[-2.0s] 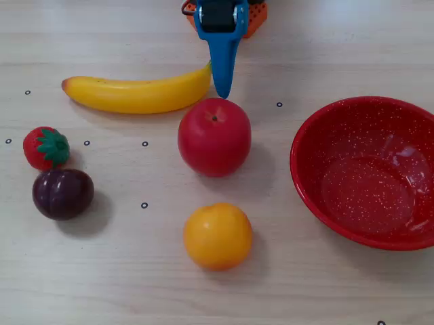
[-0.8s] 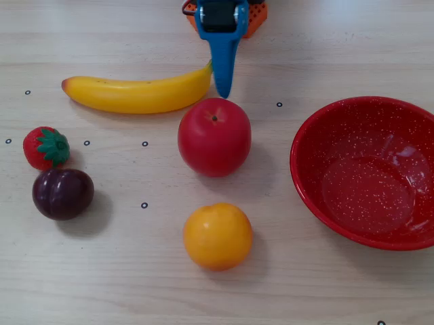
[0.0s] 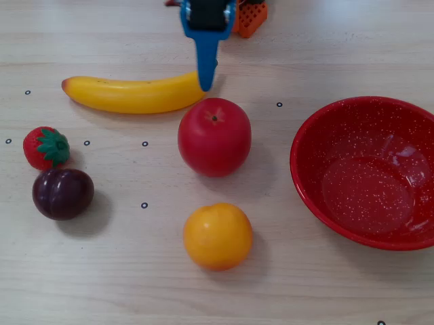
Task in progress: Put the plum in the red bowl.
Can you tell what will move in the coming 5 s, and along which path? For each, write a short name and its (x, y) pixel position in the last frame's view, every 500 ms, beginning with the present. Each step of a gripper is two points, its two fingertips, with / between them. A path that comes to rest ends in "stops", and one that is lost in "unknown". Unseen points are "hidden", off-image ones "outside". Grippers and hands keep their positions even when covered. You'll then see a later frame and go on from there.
dark purple plum: (63, 194) (63, 194) (63, 194) (63, 195) (64, 198) (65, 201) (69, 205) (71, 205) (71, 202) (71, 198) (69, 192)
blue robot gripper: (205, 91)/(212, 68) (142, 129)/(160, 96) (78, 166)/(108, 124) (41, 197)/(75, 147) (42, 217)/(72, 164) (44, 234)/(70, 179) (49, 237)/(70, 183) (56, 238)/(71, 184) (66, 239)/(73, 183) (73, 238)/(74, 182) (75, 231)/(74, 180)

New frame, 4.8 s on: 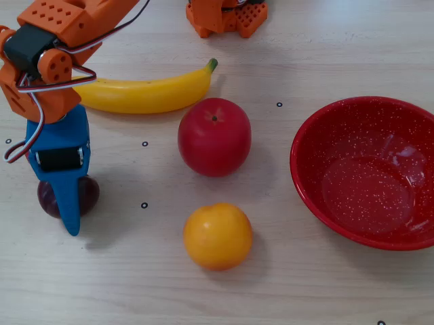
dark purple plum: (68, 194) (70, 188) (99, 134) (195, 65) (338, 26) (367, 78) (371, 139) (399, 186) stops
blue robot gripper: (74, 235)/(74, 183) (77, 224)/(75, 175) (105, 175)/(104, 129) (215, 98)/(193, 61) (378, 49)/(320, 21) (406, 109)/(346, 69) (392, 144)/(342, 100) (367, 120)/(341, 99) (280, 53)/(275, 47) (208, 29)/(208, 24) (200, 56)/(201, 49)

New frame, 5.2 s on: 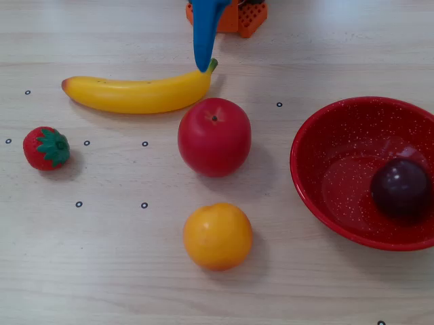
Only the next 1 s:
blue robot gripper: (203, 71)/(204, 63) (207, 83)/(208, 73) (211, 94)/(213, 83)

